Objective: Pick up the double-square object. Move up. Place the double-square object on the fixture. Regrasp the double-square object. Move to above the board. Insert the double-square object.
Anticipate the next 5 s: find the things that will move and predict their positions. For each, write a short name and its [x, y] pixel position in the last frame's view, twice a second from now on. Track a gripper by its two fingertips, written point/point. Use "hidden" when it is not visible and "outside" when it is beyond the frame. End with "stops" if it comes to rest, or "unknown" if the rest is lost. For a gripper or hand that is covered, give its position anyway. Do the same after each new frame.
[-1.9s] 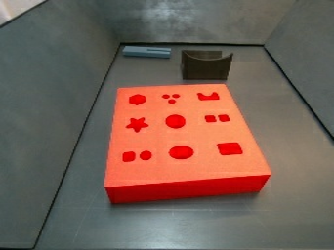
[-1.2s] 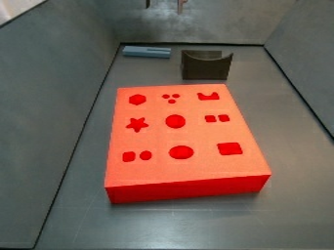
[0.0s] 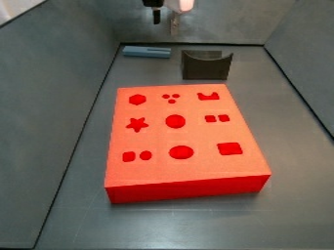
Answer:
blue double-square peg: [147, 52] [147, 52] [147, 52] [147, 52] [147, 52] [147, 52] [148, 52] [148, 52] [150, 48] [148, 36] [149, 19]
gripper: [174, 34]/[159, 25] [167, 35]/[155, 27] [161, 46]/[158, 35] [162, 50]/[165, 39] [163, 60]/[168, 49] [161, 62]/[165, 52] [162, 59]/[164, 54] [165, 60]/[167, 55] [166, 54]/[168, 49] [165, 40]/[168, 36] [166, 23]/[169, 20]

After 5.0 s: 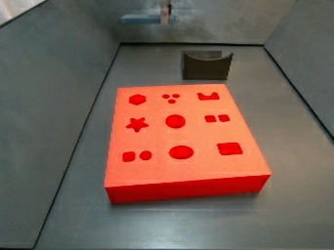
blue double-square peg: [149, 19] [148, 1] [157, 10] [170, 23] [188, 30] [201, 13] [209, 3] [210, 0] [211, 1] [211, 26] [210, 50]
gripper: [166, 23]/[169, 20] [166, 4]/[168, 1] [176, 9]/[175, 5] [197, 24]/[190, 20] [217, 32]/[204, 29] [226, 15]/[210, 14] [219, 3]/[204, 5] [217, 3]/[202, 4] [215, 13]/[200, 13] [212, 41]/[198, 40] [211, 62]/[198, 62]

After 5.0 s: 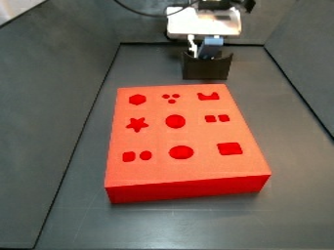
blue double-square peg: [210, 50] [208, 56] stops
gripper: [211, 62]/[198, 62] [220, 61]/[192, 61] [225, 40]/[194, 39] [232, 22]/[199, 20] outside outside outside outside outside outside [236, 7]/[199, 5]

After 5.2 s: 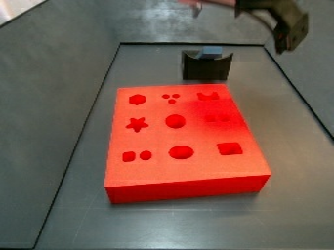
blue double-square peg: [208, 56] [209, 52] [211, 48] [211, 46] hidden hidden hidden [172, 0] [166, 4] [185, 24] [204, 43]
gripper: [234, 18]/[197, 18] [229, 44]/[196, 45] [218, 59]/[203, 60] [227, 34]/[211, 36] outside/[219, 0] outside outside outside outside outside [235, 14]/[205, 16]

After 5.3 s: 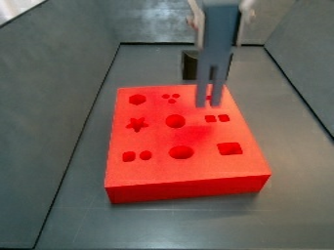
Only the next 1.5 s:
blue double-square peg: [216, 55] [232, 67] [224, 76] [221, 87]
gripper: [232, 44]/[205, 46] [249, 58]/[223, 61] [240, 66]/[216, 69] [236, 80]/[213, 82]

